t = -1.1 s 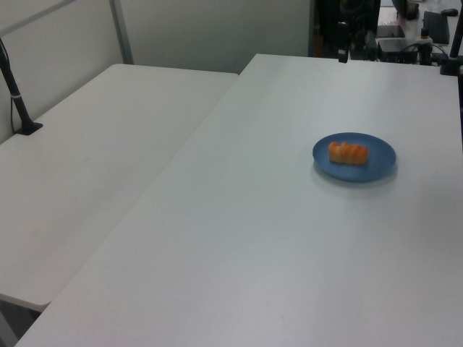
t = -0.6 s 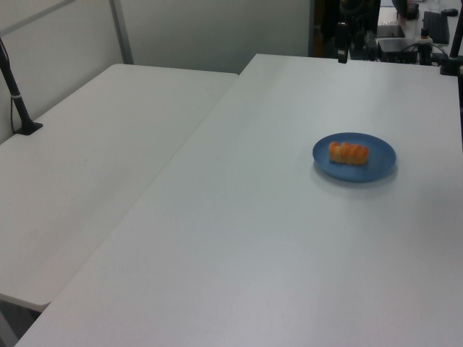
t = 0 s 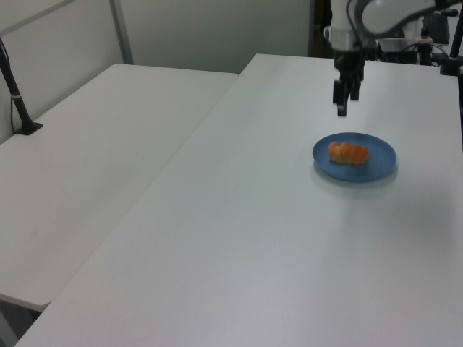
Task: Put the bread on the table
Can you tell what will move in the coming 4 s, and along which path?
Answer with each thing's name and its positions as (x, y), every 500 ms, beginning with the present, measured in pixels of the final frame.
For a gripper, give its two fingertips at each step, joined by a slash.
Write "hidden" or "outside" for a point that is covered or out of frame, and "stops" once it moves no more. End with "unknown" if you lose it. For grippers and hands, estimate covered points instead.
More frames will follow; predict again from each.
orange bread loaf: (349, 153) (349, 153) (349, 155) (349, 136) (327, 85) (294, 107) (273, 137) (273, 141) (273, 141)
gripper: (353, 102)/(341, 116) (352, 135)/(342, 151) (350, 151)/(346, 160) (349, 138)/(348, 140) (329, 75)/(328, 77) (292, 112)/(291, 114) (274, 137)/(272, 140) (274, 135)/(263, 152) (272, 124)/(260, 141)

